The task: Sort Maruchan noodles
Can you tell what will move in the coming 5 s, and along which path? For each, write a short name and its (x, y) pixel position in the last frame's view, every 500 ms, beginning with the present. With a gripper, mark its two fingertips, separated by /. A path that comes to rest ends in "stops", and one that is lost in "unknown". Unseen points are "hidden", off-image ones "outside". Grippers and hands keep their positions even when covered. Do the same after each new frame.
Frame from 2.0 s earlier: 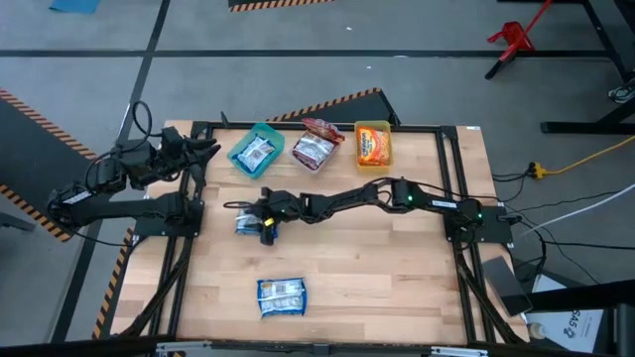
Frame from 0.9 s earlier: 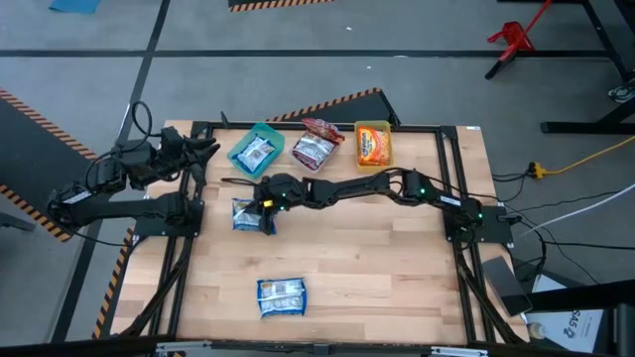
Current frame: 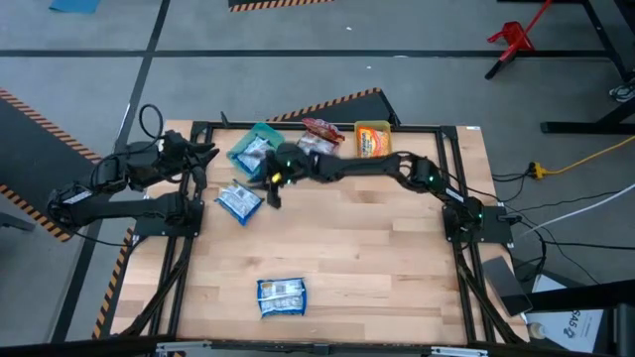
blue noodle packet: (239, 202) (239, 202) (240, 203) (247, 204) (251, 205) (253, 205) (253, 204) (255, 203) stops
robot's left gripper: (215, 145)/(219, 150) (214, 144)/(218, 148) (213, 144)/(217, 148) (213, 147)/(217, 151) (213, 147)/(217, 151) (213, 147)/(217, 151) (213, 147)/(217, 151) (213, 148)/(217, 152) (213, 148)/(217, 152) (229, 164)/(233, 168) (240, 177)/(243, 180)
robot's right gripper: (249, 188)/(249, 184) (243, 208)/(246, 192) (251, 202)/(254, 193) (258, 200)/(258, 200) (264, 199)/(264, 199) (258, 210)/(259, 199) (265, 207)/(267, 198) (269, 206)/(269, 206) (280, 207)/(280, 207) (280, 213)/(280, 201) (278, 211)/(278, 191)

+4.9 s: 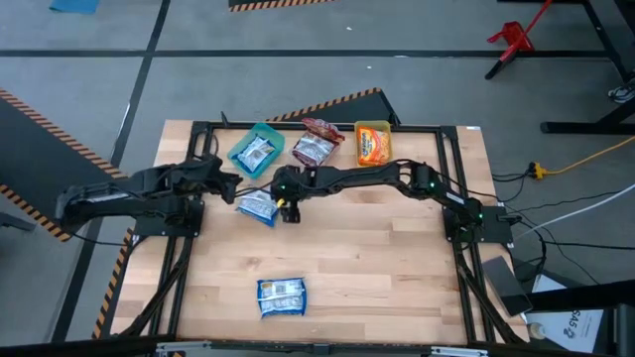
blue noodle packet: (259, 205) (259, 205) (259, 206) (258, 203) (263, 205) (269, 207) (272, 208) (274, 209) (276, 210) (277, 209) (275, 199)
robot's left gripper: (239, 176)/(243, 179) (242, 182)/(245, 184) (243, 185)/(247, 187) (243, 184)/(247, 186) (246, 182)/(250, 184) (249, 188)/(252, 191) (249, 204)/(252, 206) (254, 205)/(257, 208) (260, 208)/(263, 210) (261, 209)/(264, 211) (266, 212)/(269, 214)
robot's right gripper: (279, 209)/(280, 189) (279, 210)/(279, 194) (279, 203)/(279, 203) (279, 199)/(279, 199) (280, 183)/(280, 183) (284, 194)/(284, 187) (285, 204)/(285, 190) (291, 211)/(292, 198) (292, 214)/(292, 201) (293, 209)/(293, 205) (293, 204)/(293, 204)

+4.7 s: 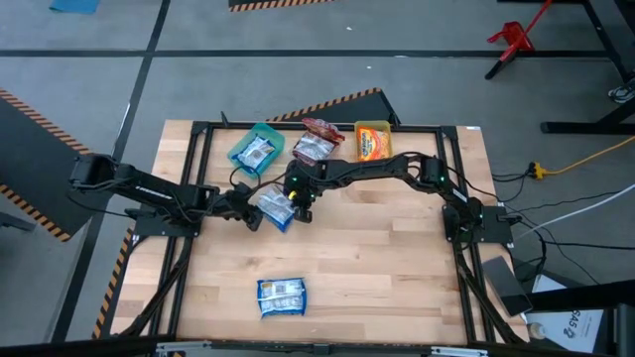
blue noodle packet: (278, 208) (273, 193) (268, 178) (263, 164) (257, 149) (252, 135) (254, 139) (255, 143) (256, 146) (258, 146) (262, 148)
robot's left gripper: (262, 210)/(264, 213) (268, 210)/(271, 212) (269, 203)/(272, 205) (262, 173)/(264, 175) (254, 162)/(257, 163) (252, 159)/(255, 161) (252, 162)/(255, 163) (249, 163)/(253, 164) (240, 150)/(244, 152) (246, 142)/(249, 144) (245, 136)/(248, 138)
robot's right gripper: (293, 208)/(293, 207) (293, 199)/(293, 199) (280, 178)/(280, 178) (267, 143)/(267, 143) (258, 133)/(258, 133) (260, 126)/(260, 126) (266, 136)/(267, 134) (265, 136)/(270, 128) (276, 160)/(279, 150) (286, 138)/(290, 128) (278, 140)/(281, 131)

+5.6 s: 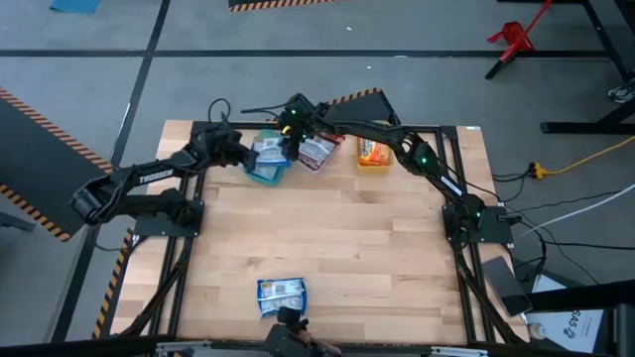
blue noodle packet: (270, 151) (275, 157) (274, 157) (275, 160) (277, 163) (277, 163) (273, 164) (269, 170) (268, 173) stops
teal plastic container: (267, 158) (273, 162) (273, 163) (274, 164) (275, 166) (275, 166) (274, 167) (272, 170) stops
blue noodle packet: (267, 162) (274, 166) (274, 167) (275, 168) (277, 170) (277, 170) (276, 171) (274, 173) hidden hidden hidden
robot's left gripper: (256, 153)/(259, 154) (265, 160)/(267, 162) (249, 139)/(252, 140) (256, 151)/(259, 152) (263, 160)/(265, 162) (258, 155)/(261, 156) (255, 156)/(258, 158) (265, 163)/(266, 165) (243, 167)/(246, 168) (237, 173)/(240, 174) (239, 174)/(242, 175)
robot's right gripper: (279, 144)/(282, 135) (278, 134)/(281, 124) (296, 156)/(298, 147) (294, 159)/(296, 149) (296, 158)/(299, 149) (299, 167)/(301, 157) (289, 156)/(292, 147) (278, 157)/(280, 148) (272, 158)/(274, 148) (270, 178)/(269, 169) (267, 191)/(265, 180)

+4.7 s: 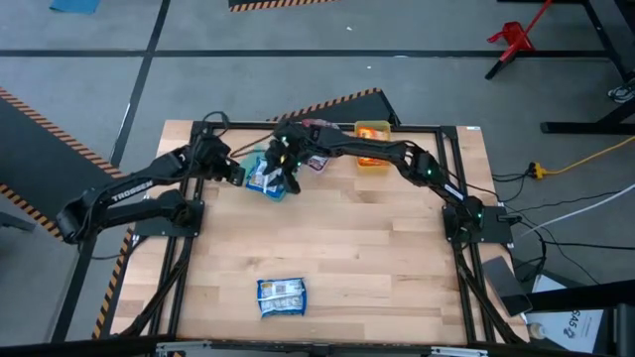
blue noodle packet: (267, 177) (268, 177) (270, 176) (269, 176) (269, 176) (270, 175) (272, 174) (272, 172) (273, 171) (269, 167) (265, 163)
robot's left gripper: (238, 172)/(242, 173) (241, 173)/(245, 174) (244, 165)/(247, 167) (244, 164)/(248, 166) (247, 160)/(251, 162) (247, 160)/(251, 162) (246, 160)/(250, 162) (247, 160)/(250, 162) (247, 160)/(251, 162) (252, 149)/(255, 151) (261, 168)/(263, 170)
robot's right gripper: (267, 187)/(264, 177) (268, 190)/(266, 179) (289, 190)/(286, 180) (277, 172)/(276, 161) (264, 180)/(263, 169) (255, 186)/(254, 174) (272, 188)/(270, 176) (266, 187)/(266, 176) (259, 175)/(260, 163) (279, 189)/(277, 177) (289, 204)/(287, 194)

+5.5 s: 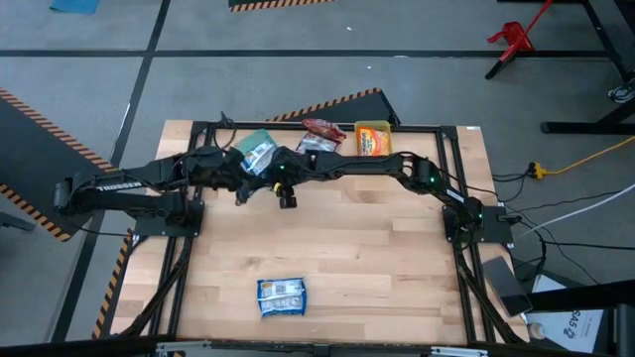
blue noodle packet: (282, 297) (282, 297) (282, 297) (282, 297) (282, 297) (282, 297) (282, 296) (283, 295) (283, 288) (279, 272) (277, 259)
robot's left gripper: (263, 182)/(265, 184) (252, 228)/(253, 231) (254, 232)/(255, 235) (259, 223)/(261, 226) (260, 216)/(262, 219) (260, 207)/(263, 210) (261, 212)/(263, 216) (261, 214)/(262, 218) (260, 214)/(262, 218) (260, 209)/(262, 213) (247, 187)/(248, 191)
robot's right gripper: (269, 189)/(269, 177) (292, 233)/(288, 223) (273, 273)/(268, 262) (270, 276)/(265, 263) (274, 277)/(270, 265) (277, 287)/(273, 274) (261, 304)/(259, 290) (266, 299)/(266, 286) (275, 289)/(276, 278) (276, 273)/(276, 273) (261, 248)/(261, 248)

